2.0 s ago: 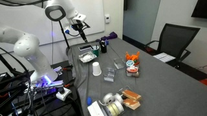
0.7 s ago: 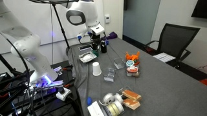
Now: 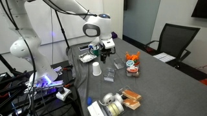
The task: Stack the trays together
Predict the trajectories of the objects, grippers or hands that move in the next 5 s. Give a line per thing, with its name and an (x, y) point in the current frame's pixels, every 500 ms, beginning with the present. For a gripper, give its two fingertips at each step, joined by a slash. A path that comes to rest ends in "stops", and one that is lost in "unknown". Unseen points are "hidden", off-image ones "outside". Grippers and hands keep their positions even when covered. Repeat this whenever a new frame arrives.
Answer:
gripper: (105, 63)/(108, 57) (106, 69)/(110, 62) (106, 68)/(110, 62) (106, 68)/(110, 62) (106, 68)/(110, 62) (106, 68)/(110, 62) (106, 68)/(110, 62) (106, 70)/(109, 63) (104, 77)/(108, 71) (105, 80)/(108, 73) (105, 80)/(108, 73)

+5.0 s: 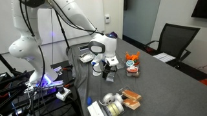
clear plastic tray with white label: (111, 74) (110, 74) (110, 73) (110, 70) (109, 61) (111, 56) (116, 56) (120, 56) (122, 58) (121, 61) (119, 63)
gripper: (105, 80)/(108, 73) (106, 79)/(109, 73) (108, 77)/(109, 75) (108, 77)/(109, 76) (108, 67)/(108, 67) (106, 54)/(107, 54) (112, 50)/(113, 50) (116, 56)/(116, 56) (118, 58)/(118, 58) (117, 60)/(118, 60) (115, 63)/(117, 62)

